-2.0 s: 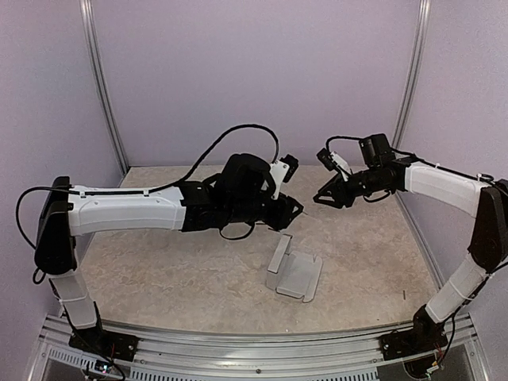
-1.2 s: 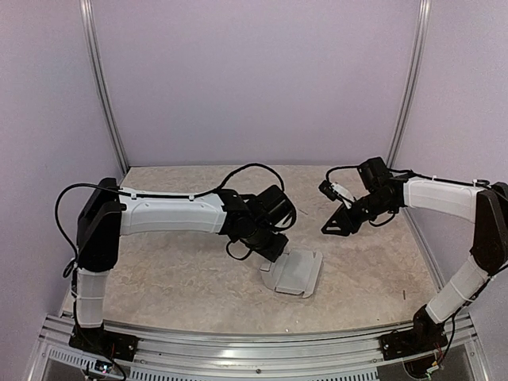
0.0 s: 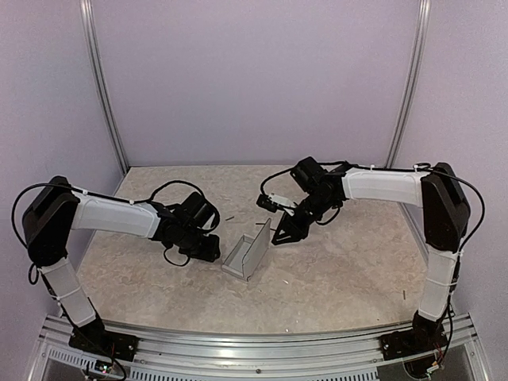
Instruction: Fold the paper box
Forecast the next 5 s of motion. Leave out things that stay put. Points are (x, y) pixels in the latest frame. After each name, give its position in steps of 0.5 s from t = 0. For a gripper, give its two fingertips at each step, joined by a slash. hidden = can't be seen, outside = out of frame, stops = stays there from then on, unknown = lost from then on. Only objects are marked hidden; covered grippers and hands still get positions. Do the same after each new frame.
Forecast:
white paper box: (248, 252) (257, 245) (257, 244) (257, 245) (258, 245) (263, 248) (267, 248) (269, 251) (271, 254) (264, 262) (258, 266)
robot's left gripper: (209, 253)/(219, 255) (243, 275)/(252, 280) (217, 227)/(231, 235) (225, 226)/(234, 236) (237, 221)/(241, 226) (245, 226)/(246, 227) (250, 227)/(250, 227) (256, 227)/(256, 227) (261, 233)/(261, 233) (254, 241)/(255, 241) (249, 244)/(250, 245)
robot's right gripper: (274, 242)/(276, 237) (257, 216)/(260, 211) (300, 217)/(304, 209) (299, 230)/(300, 218) (289, 240)/(289, 228) (283, 242)/(283, 232) (295, 255)/(294, 242) (294, 253)/(293, 243) (295, 260)/(293, 250) (288, 270)/(286, 260) (280, 274)/(278, 265)

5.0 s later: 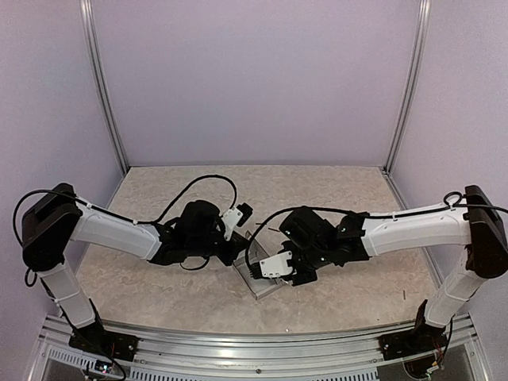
white paper box: (258, 266) (257, 264) (258, 267) (240, 271) (237, 269) (236, 268) (236, 267) (240, 266) (248, 271) (251, 267) (250, 271)
robot's left gripper: (249, 244)/(250, 245) (248, 243)/(248, 243) (242, 248)/(243, 248) (236, 267)/(237, 269) (230, 264)/(233, 267) (209, 257)/(219, 262) (230, 230)/(237, 240) (242, 237)/(243, 239) (238, 244)/(238, 244) (241, 242)/(241, 242) (237, 247)/(237, 247)
robot's right gripper: (280, 274)/(278, 265) (280, 269)/(279, 259) (280, 271)/(279, 261) (277, 276)/(275, 265) (278, 277)/(276, 265) (265, 283)/(262, 261) (260, 286)/(258, 264) (261, 286)/(259, 264) (267, 274)/(267, 253) (271, 269)/(270, 249) (272, 272)/(270, 254)

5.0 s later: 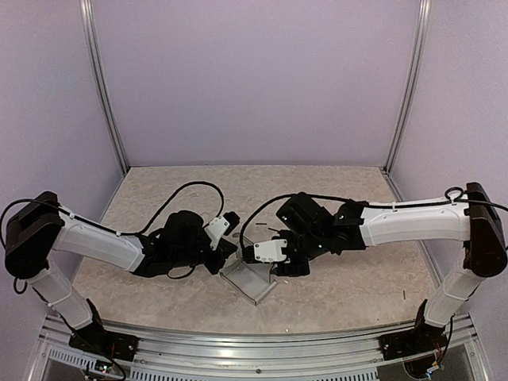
white paper box: (250, 271) (247, 280) (248, 282) (250, 282) (250, 291) (246, 295) (243, 289) (250, 273) (257, 258) (264, 248) (272, 247)
robot's left gripper: (236, 248)/(236, 248) (227, 262)/(227, 262) (225, 264)/(225, 264) (233, 266)/(234, 266) (231, 288)/(232, 288) (227, 288)/(228, 289) (211, 277)/(220, 286) (220, 278)/(222, 281) (235, 245)/(235, 245) (247, 232)/(247, 233) (253, 233)/(253, 233)
robot's right gripper: (271, 273)/(269, 255) (265, 285)/(260, 267) (263, 284)/(258, 267) (265, 283)/(261, 266) (265, 294)/(259, 276) (267, 297)/(260, 279) (266, 291)/(261, 273) (267, 289)/(262, 272) (276, 267)/(275, 250) (283, 257)/(283, 240) (303, 256)/(301, 237)

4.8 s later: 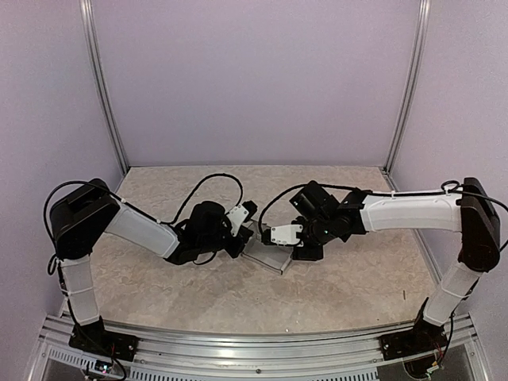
white paper box: (270, 248) (275, 245) (280, 241) (282, 242) (282, 247) (287, 248) (282, 255) (277, 251) (274, 249) (272, 246) (273, 243)
robot's left gripper: (251, 233)/(251, 233) (257, 229)/(258, 229) (264, 226)/(264, 227) (273, 224)/(274, 225) (275, 230)/(275, 231) (275, 236)/(276, 237) (268, 249)/(269, 250) (262, 242)/(265, 247) (246, 235)/(253, 242) (256, 226)/(258, 229) (261, 225)/(261, 226)
robot's right gripper: (292, 257)/(292, 238) (313, 249)/(310, 232) (306, 237)/(304, 226) (306, 252)/(304, 236) (305, 253)/(305, 239) (306, 255)/(306, 243) (299, 259)/(298, 246) (298, 253)/(298, 241) (297, 251)/(297, 240) (297, 251)/(297, 240) (297, 256)/(297, 246)

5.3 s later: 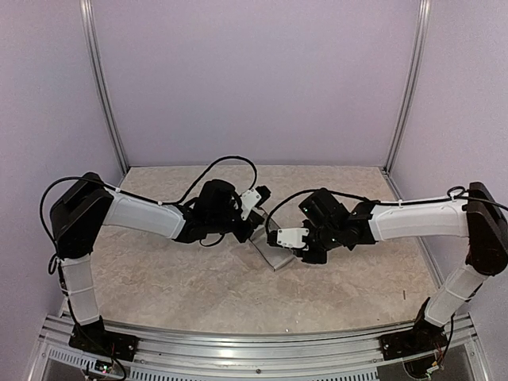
white paper box: (272, 240) (276, 234) (279, 236) (278, 241) (276, 245) (275, 249) (273, 259) (272, 263) (271, 261) stops
robot's left gripper: (263, 221)/(263, 221) (262, 216)/(262, 216) (263, 221)/(263, 221) (265, 223)/(265, 224) (266, 226)/(266, 226) (261, 234)/(261, 235) (255, 242)/(256, 242) (253, 247)/(254, 247) (253, 250)/(254, 250) (250, 252)/(251, 254) (249, 252)/(250, 254)
robot's right gripper: (295, 253)/(295, 244) (296, 240)/(298, 231) (297, 239)/(299, 231) (297, 244)/(300, 236) (297, 249)/(299, 241) (294, 256)/(295, 247) (293, 261)/(294, 251) (291, 264)/(291, 252) (296, 271)/(294, 257) (297, 273)/(295, 259) (298, 269)/(296, 254)

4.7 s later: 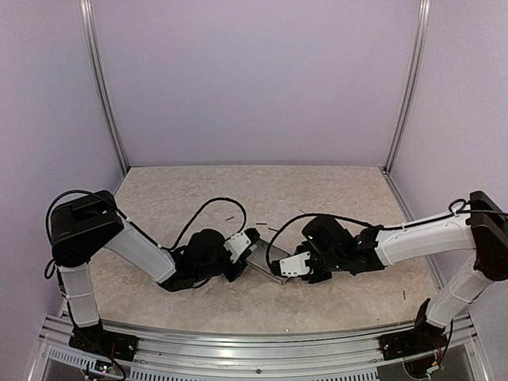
white paper box: (271, 259) (271, 258) (271, 255) (270, 255) (267, 254) (268, 255) (272, 257) (274, 257) (276, 256) (277, 248) (277, 250)
robot's left gripper: (249, 252)/(250, 254) (249, 252)/(250, 254) (249, 253)/(250, 254) (248, 253)/(249, 254) (241, 247)/(247, 256) (244, 219)/(252, 230) (253, 231)/(256, 234) (257, 235)/(258, 236) (259, 235)/(259, 235) (259, 228)/(259, 228) (261, 231)/(262, 231)
robot's right gripper: (298, 270)/(296, 255) (298, 269)/(296, 254) (301, 276)/(296, 264) (305, 275)/(301, 261) (322, 267)/(319, 251) (303, 253)/(302, 235) (297, 257)/(295, 242) (297, 257)/(295, 244) (294, 255)/(293, 243) (294, 246)/(294, 234) (295, 249)/(295, 238)

